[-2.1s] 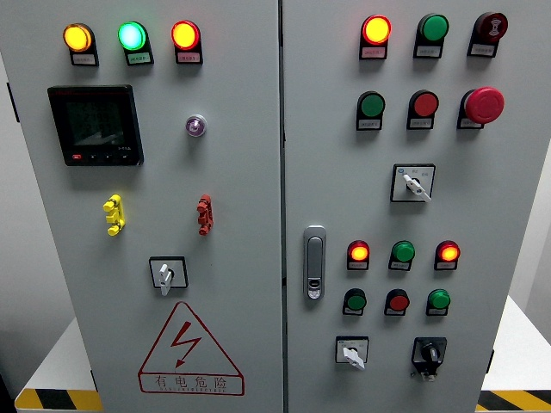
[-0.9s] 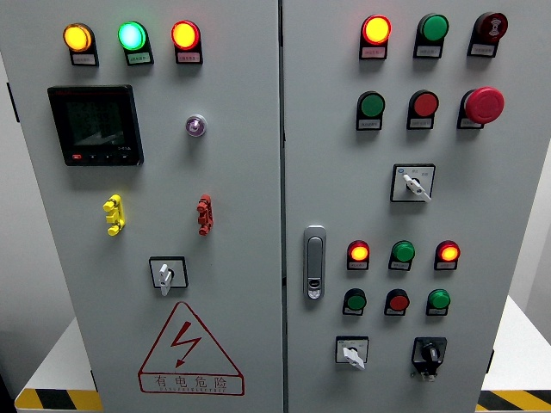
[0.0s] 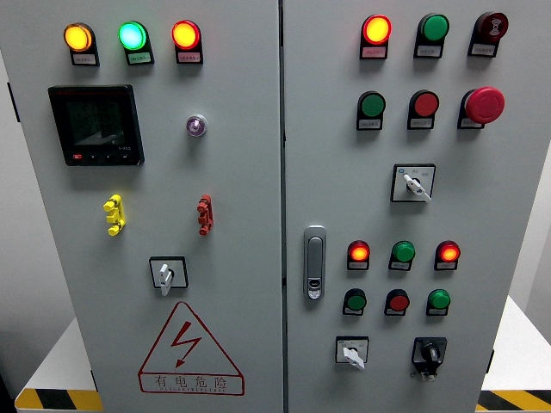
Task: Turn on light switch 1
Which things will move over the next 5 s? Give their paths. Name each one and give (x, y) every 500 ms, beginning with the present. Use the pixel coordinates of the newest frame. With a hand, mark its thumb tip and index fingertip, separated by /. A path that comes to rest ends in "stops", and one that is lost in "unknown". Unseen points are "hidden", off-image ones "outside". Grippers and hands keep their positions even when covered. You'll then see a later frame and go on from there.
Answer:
grey five-fingered robot hand: outside outside outside outside (119, 367)/(131, 342) (142, 333)/(142, 315) (155, 307)/(149, 295) (162, 292)/(153, 287) (165, 287)/(155, 287) (167, 287)/(156, 291) (169, 280)/(155, 286)

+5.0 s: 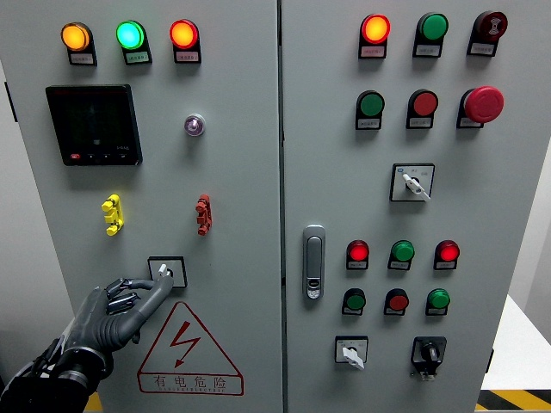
grey five-fingered robot hand: (169, 280)/(155, 286) (172, 275)/(157, 284) (170, 278)/(155, 289) (170, 271)/(157, 285) stops

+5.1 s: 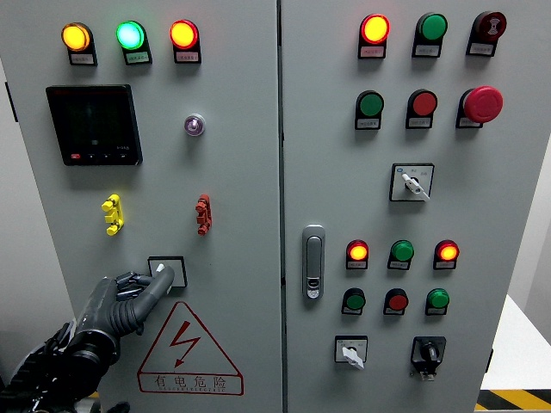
grey five-fingered robot hand: (170, 269)/(159, 282) (169, 268)/(159, 282) (167, 268)/(159, 281) (165, 268)/(159, 281) (165, 268)/(158, 283) (170, 275)/(157, 292) (173, 293)/(155, 308) (150, 331)/(153, 340) outside outside outside

